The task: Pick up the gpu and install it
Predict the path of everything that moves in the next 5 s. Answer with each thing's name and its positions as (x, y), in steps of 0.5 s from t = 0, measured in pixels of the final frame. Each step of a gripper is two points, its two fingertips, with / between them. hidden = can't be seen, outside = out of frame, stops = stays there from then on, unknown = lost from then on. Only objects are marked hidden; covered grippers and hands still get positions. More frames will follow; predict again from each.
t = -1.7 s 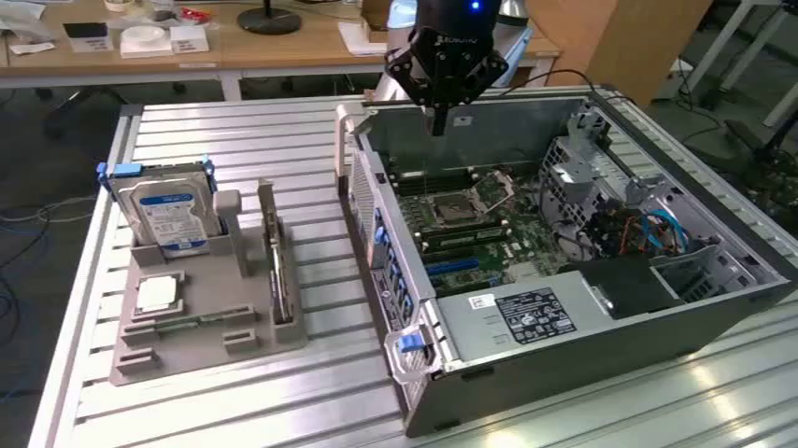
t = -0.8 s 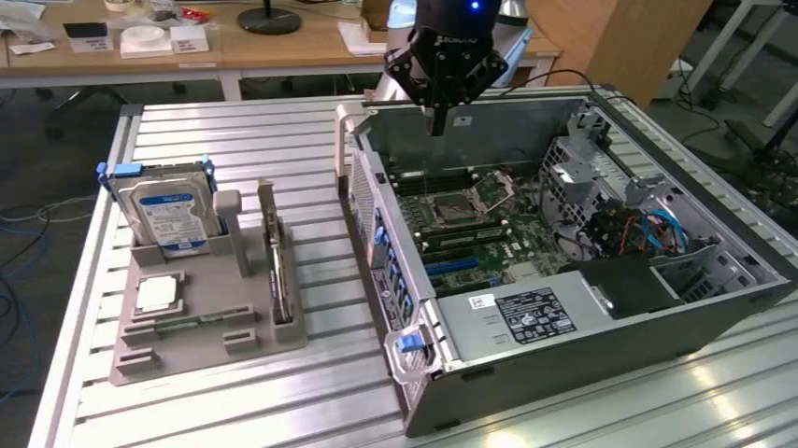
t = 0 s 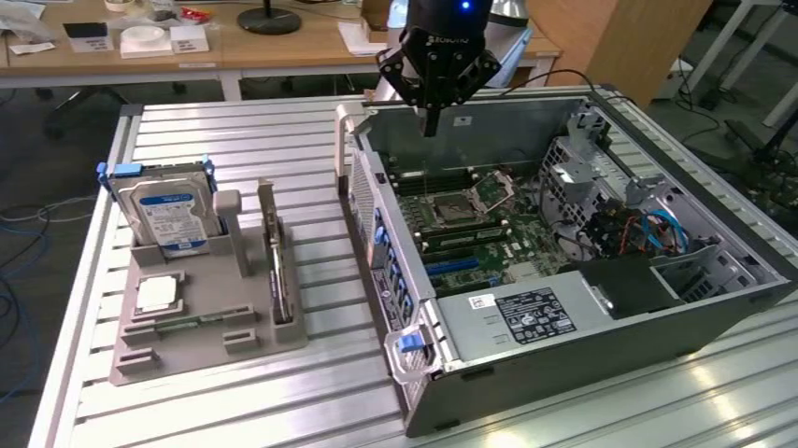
gripper: (426, 132)/(426, 132) (421, 133)/(420, 133) (415, 133)/(415, 133) (409, 134)/(409, 134) (404, 134)/(404, 134) (400, 134)/(399, 134) (394, 135)/(394, 135) (387, 136)/(387, 136) (380, 137)/(380, 137) (374, 138)/(374, 138) (368, 138)/(368, 138)

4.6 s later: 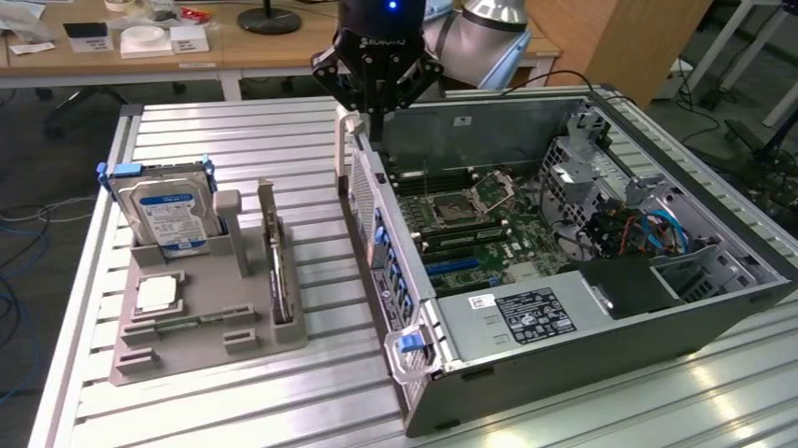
gripper: (373, 138)/(372, 138) (367, 138)/(366, 138) (360, 139)/(360, 139) (353, 141)/(353, 141) (346, 143)/(345, 143) (336, 145)/(336, 145) (325, 146)/(325, 146) (314, 148)/(313, 148) (302, 151)/(302, 151) (290, 153)/(290, 153) (278, 155)/(277, 155)

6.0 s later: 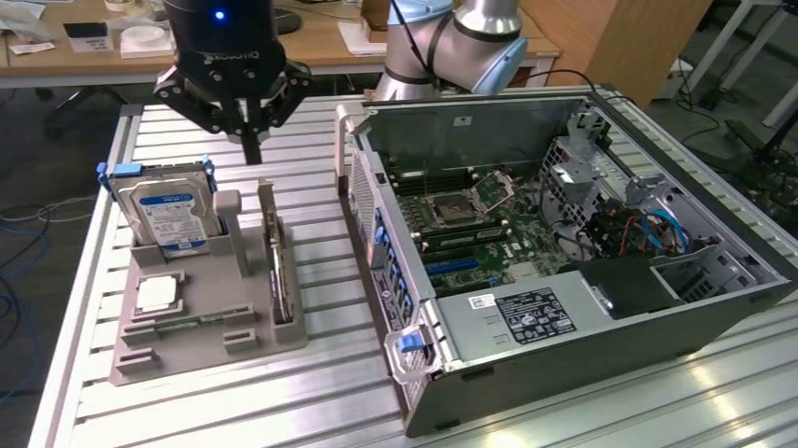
gripper: (252, 160)/(252, 160) (241, 163)/(240, 163) (239, 163)/(239, 163) (239, 163)/(239, 163) (239, 163)/(239, 163) (246, 162)/(232, 164) (257, 160)/(221, 164) (264, 158)/(212, 164) (264, 158)/(212, 164) (265, 166)/(214, 172) (267, 176)/(216, 182)

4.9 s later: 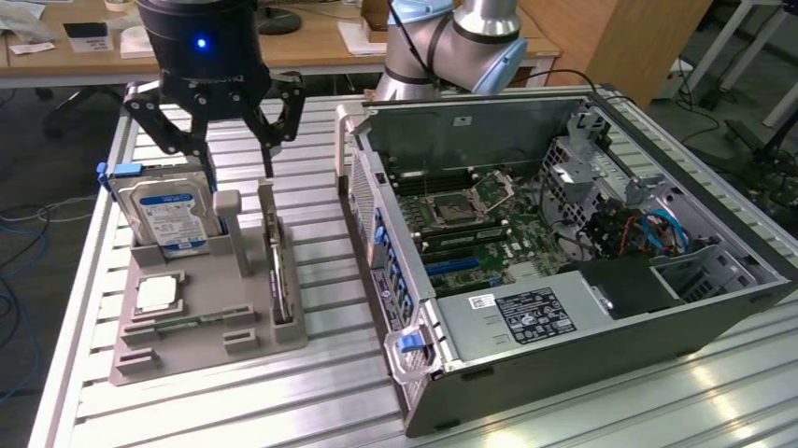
gripper: (267, 174)/(215, 180) (270, 182)/(219, 189) (275, 187)/(225, 194) (275, 191)/(226, 199) (276, 197)/(227, 206) (277, 204)/(229, 212) (278, 210)/(231, 219) (279, 216)/(233, 224) (280, 222)/(234, 230) (281, 231)/(236, 240) (285, 236)/(240, 245)

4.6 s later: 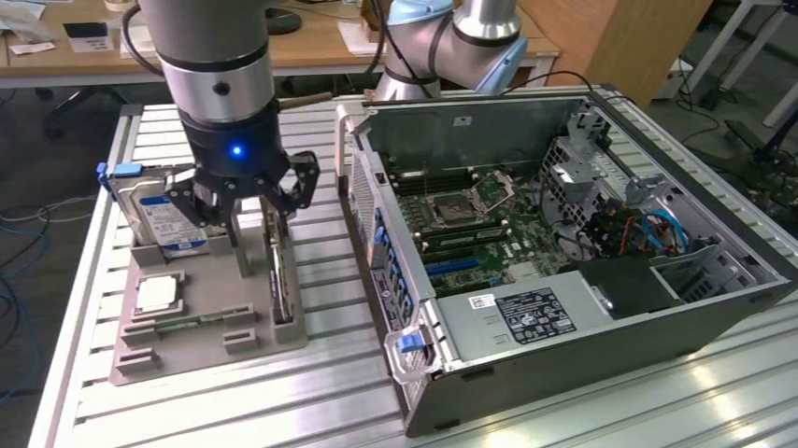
gripper: (282, 232)/(236, 241) (285, 237)/(241, 246) (290, 241)/(240, 251) (295, 245)/(240, 255) (296, 250)/(242, 260) (297, 255)/(243, 264) (297, 260)/(245, 270) (298, 265)/(246, 274) (298, 269)/(247, 279) stops

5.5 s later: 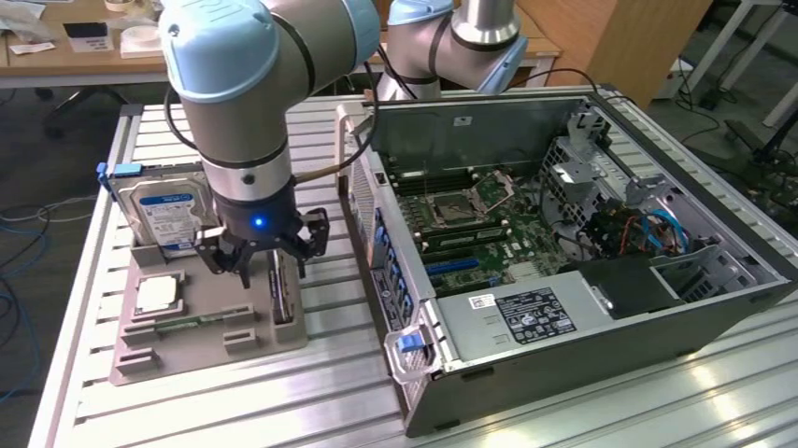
gripper: (299, 274)/(249, 283) (299, 275)/(249, 284) (300, 275)/(250, 285) (300, 275)/(250, 285) (296, 277)/(255, 285) (293, 278)/(259, 285) (293, 277)/(259, 283) (293, 276)/(259, 282) (291, 276)/(261, 282) stops

